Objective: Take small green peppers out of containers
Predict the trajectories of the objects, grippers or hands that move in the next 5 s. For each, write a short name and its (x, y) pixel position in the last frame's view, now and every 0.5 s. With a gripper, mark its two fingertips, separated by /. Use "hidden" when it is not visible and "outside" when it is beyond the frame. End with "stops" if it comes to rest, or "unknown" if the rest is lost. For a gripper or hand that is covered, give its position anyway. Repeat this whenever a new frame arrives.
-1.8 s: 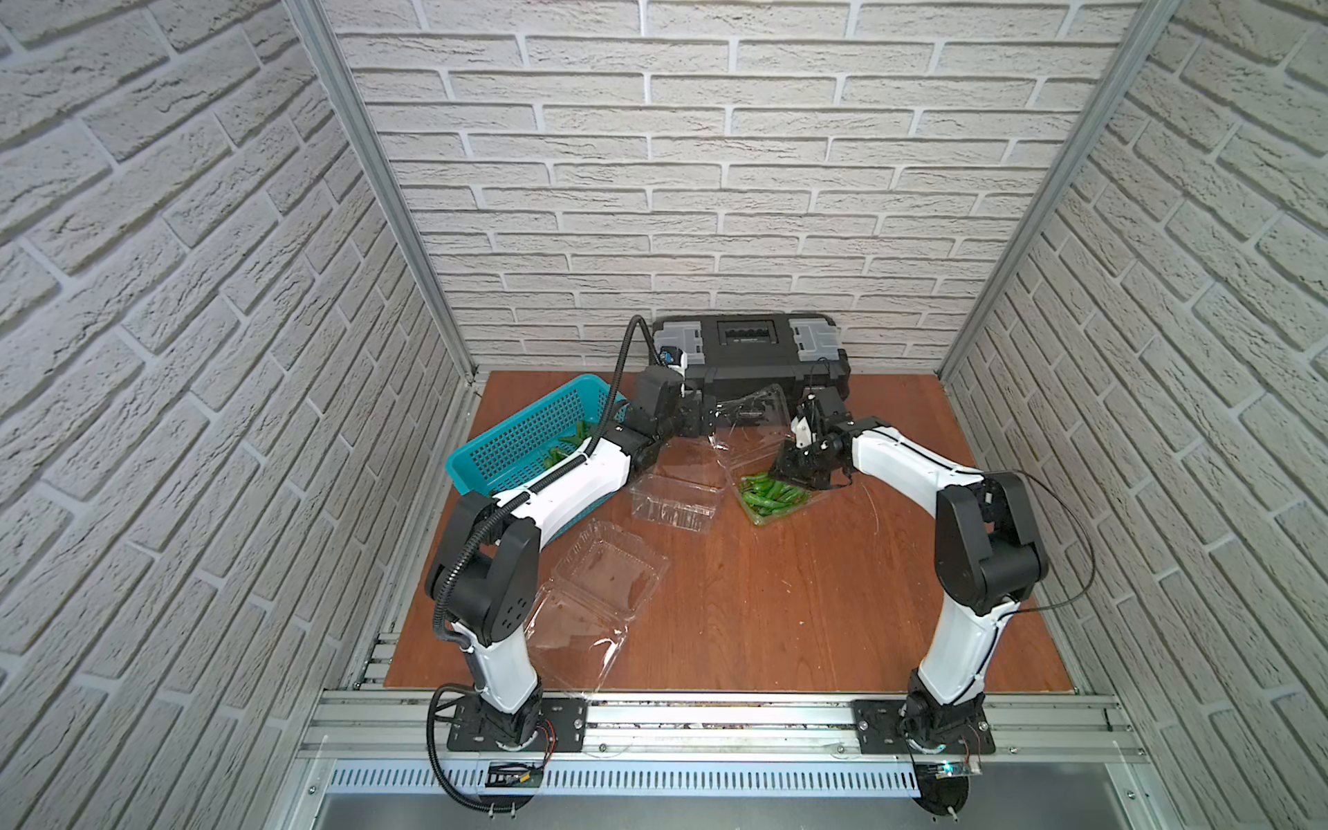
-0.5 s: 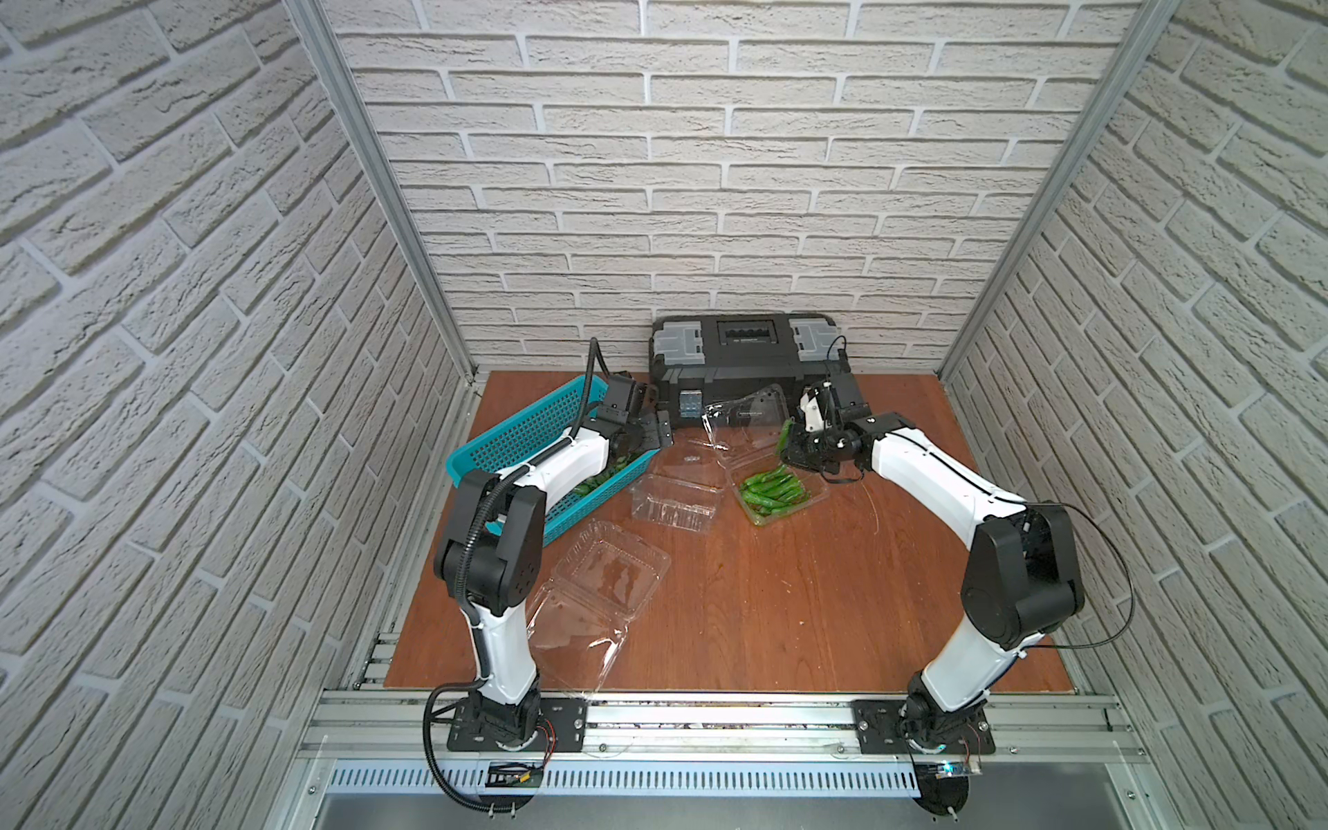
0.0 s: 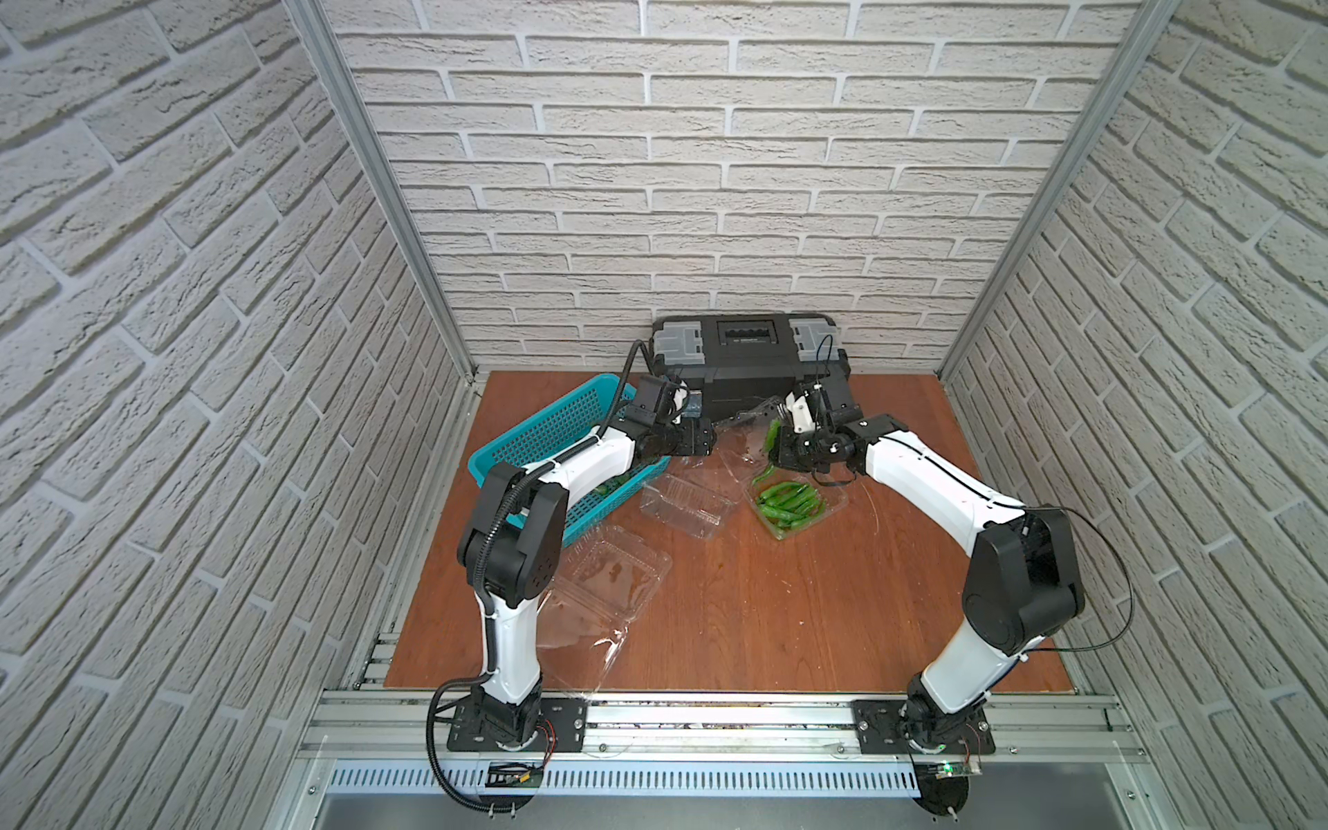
clear clamshell container: (695, 494) (691, 504) (691, 504) (691, 504) (691, 504) (690, 506) (687, 515) stops
small green pepper: (774, 438) (683, 397) (643, 451) (641, 454) hidden hidden hidden hidden hidden (639, 454) (639, 454)
small green pepper: (797, 500) (797, 502) (797, 502) (797, 502) (797, 504) (799, 504) (799, 500) (801, 500) (803, 500) (812, 480) (724, 443)
robot's left gripper: (675, 443)/(715, 438) (592, 411)/(640, 395) (571, 435)/(617, 415) (610, 442)/(653, 427) (629, 432)/(674, 422) (631, 432)/(676, 423) (631, 433)/(677, 424) (632, 432)/(678, 424) (632, 433)/(678, 425) (624, 432)/(668, 420) (595, 444)/(637, 424)
robot's right gripper: (769, 454)/(772, 454) (686, 413)/(690, 413) (662, 441)/(676, 444) (775, 467)/(791, 473) (802, 488)/(819, 496) (808, 493)/(820, 499) (805, 487)/(813, 491) (805, 494)/(813, 497) (803, 497)/(807, 498) (816, 466)/(819, 467) (745, 418)/(748, 418)

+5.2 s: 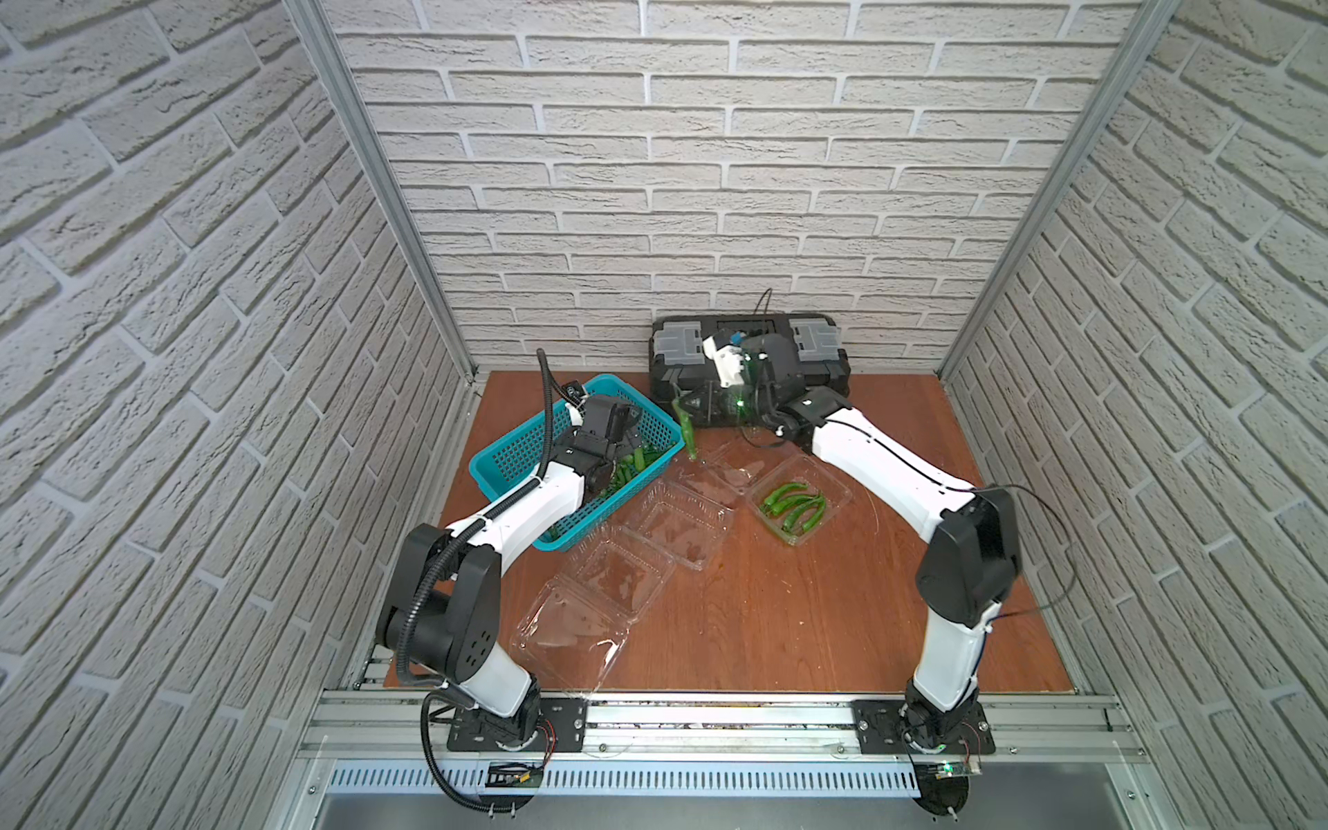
clear clamshell container: (770, 486) (770, 486) (769, 487) (761, 496) (748, 502) stops
small green pepper: (687, 430) hidden hidden (620, 444) stops
small green pepper: (782, 494) (782, 494) (782, 494) hidden (755, 519) (749, 519) (749, 521) (753, 512) (766, 446) (657, 402) (610, 459)
small green pepper: (793, 510) (793, 510) (794, 514) (787, 526) (772, 533) stops
small green pepper: (811, 515) (811, 515) (812, 515) (805, 522) (791, 529) (786, 527) (786, 527) (787, 526) (793, 517) (788, 523) (787, 526)
robot's left gripper: (576, 446)/(619, 423) (601, 428)/(649, 417) (756, 459)/(792, 484) (765, 483)/(795, 510) (760, 486)/(786, 510) (757, 503)/(771, 519) (760, 508)/(767, 517) (765, 512)/(768, 516) (767, 450)/(771, 451) (656, 384)/(660, 383) (585, 445)/(615, 423)
robot's right gripper: (684, 400)/(687, 400) (671, 406)/(682, 409) (847, 456)/(861, 463) (833, 504)/(844, 508) (790, 517)/(802, 521) (807, 490)/(819, 495) (809, 490)/(821, 495) (809, 490)/(821, 495) (803, 477)/(815, 481) (761, 503)/(775, 506) (752, 511)/(775, 515)

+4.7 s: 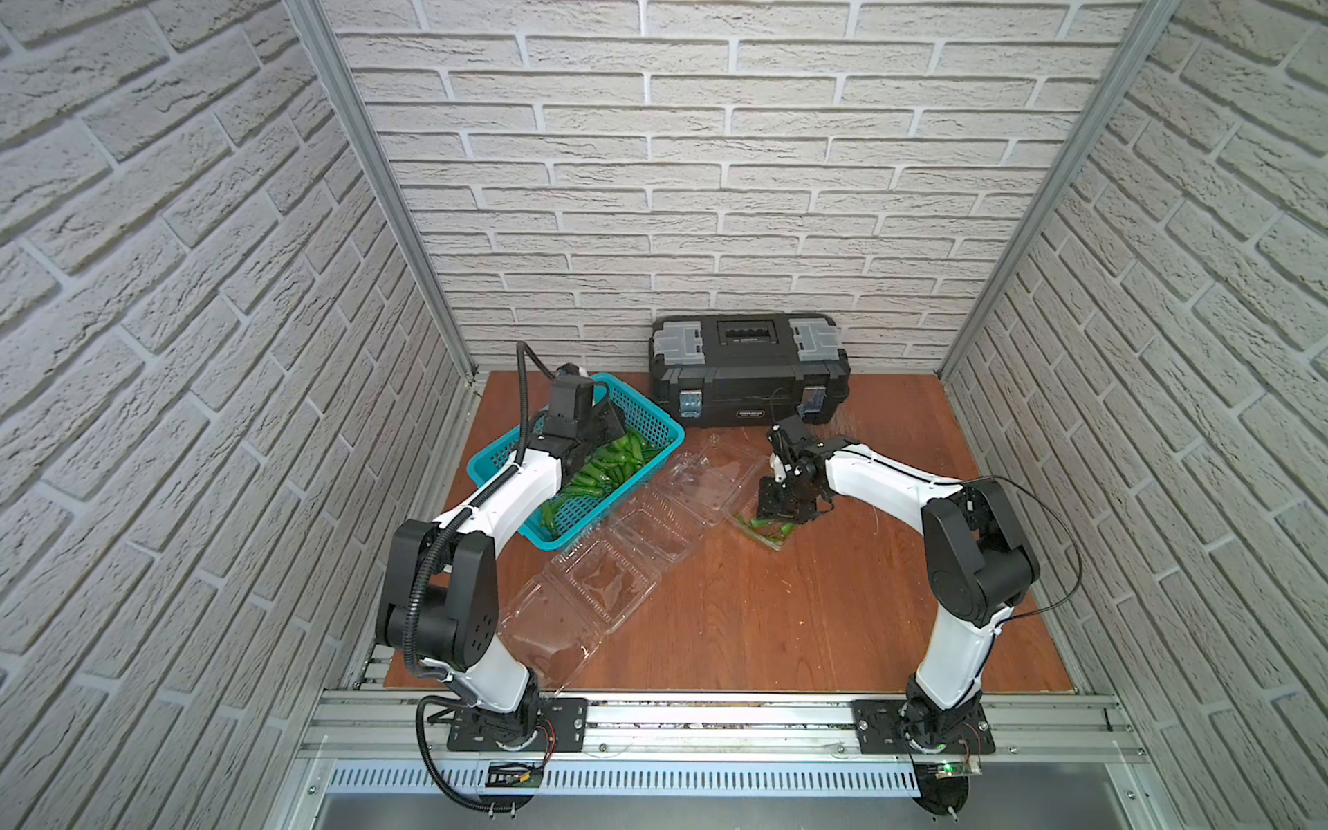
small green pepper: (768, 529) (768, 529) (767, 531) (766, 533) (766, 533) (766, 533) (769, 535) (768, 539) (765, 509) (701, 467) (644, 448)
small green pepper: (786, 527) (788, 526) (789, 519) (791, 513) (791, 515) (789, 519) (786, 526) (788, 529) (786, 514) (781, 503) (778, 500)
robot's left gripper: (609, 421)/(623, 413) (584, 445)/(614, 423) (583, 445)/(614, 422) (572, 443)/(605, 419) (559, 442)/(594, 416) (569, 449)/(605, 424) (575, 447)/(611, 422) (576, 450)/(612, 425) (576, 450)/(612, 425) (570, 451)/(606, 425) (564, 453)/(601, 427)
robot's right gripper: (759, 513)/(776, 515) (749, 515)/(772, 519) (759, 511)/(760, 511) (714, 437)/(716, 438) (659, 428)/(673, 430) (741, 500)/(757, 495) (742, 520)/(756, 515) (740, 527)/(750, 524) (754, 510)/(755, 510) (692, 414)/(693, 414) (648, 416)/(657, 419)

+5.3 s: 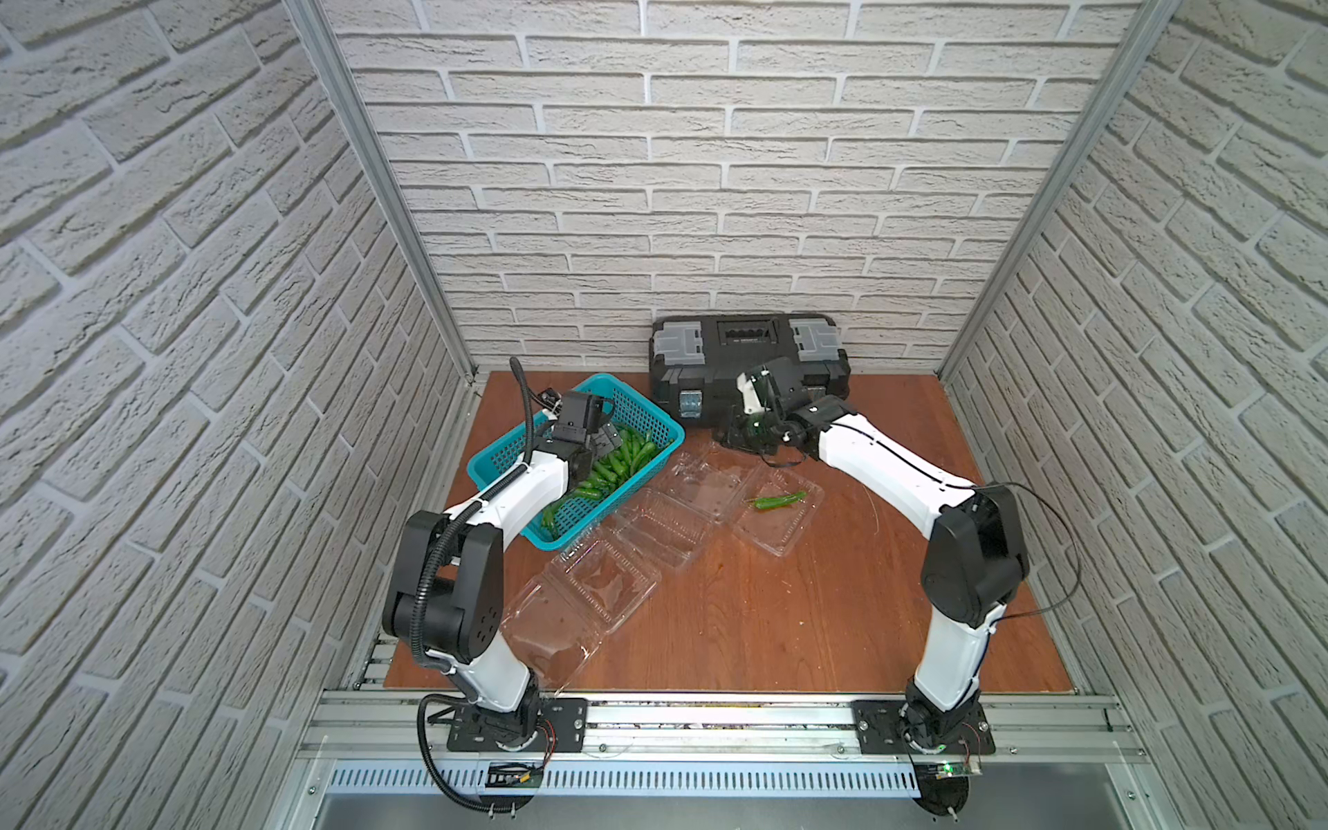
teal plastic basket: (575, 461) (575, 461) (575, 461) (575, 461) (575, 461) (575, 461) (575, 461) (575, 461) (578, 457) (595, 446) (616, 441)
black toolbox: (749, 369) (749, 369) (749, 369) (749, 369) (749, 369) (749, 369) (749, 369) (749, 369) (751, 368) (766, 365) (788, 365)
small green pepper: (633, 448) (633, 448) (633, 448) (633, 448) (633, 448) (633, 448) (633, 448) (633, 448) (635, 443) (647, 434) (665, 432)
small green pepper: (620, 444) (620, 444) (620, 444) (620, 444) (620, 444) (620, 444) (620, 444) (620, 444) (622, 441) (635, 432) (651, 432)
small green pepper: (610, 459) (610, 459) (610, 459) (610, 459) (610, 459) (610, 459) (610, 459) (610, 459) (612, 455) (623, 446) (638, 446)
small green pepper: (643, 452) (643, 452) (643, 452) (643, 452) (643, 452) (643, 452) (643, 452) (643, 452) (647, 449) (660, 442) (677, 442)
small green pepper: (778, 500) (775, 500) (774, 501) (769, 497) (753, 480) (702, 460) (616, 436) (616, 436) (618, 432) (629, 423) (646, 422)
robot's left gripper: (567, 456)/(603, 430) (569, 458)/(605, 432) (569, 458)/(605, 432) (568, 458)/(605, 432) (568, 458)/(605, 432) (555, 459)/(593, 432) (522, 468)/(563, 439) (422, 484)/(469, 448) (426, 540)/(473, 508) (450, 518)/(496, 492) (474, 493)/(523, 476)
robot's right gripper: (713, 431)/(727, 435) (774, 491)/(791, 502) (768, 487)/(783, 500) (777, 490)/(786, 495) (777, 479)/(779, 480) (666, 398)/(669, 400) (687, 394)/(709, 413) (852, 410)/(904, 421) (866, 476)/(916, 485) (859, 470)/(908, 476) (857, 465)/(905, 470)

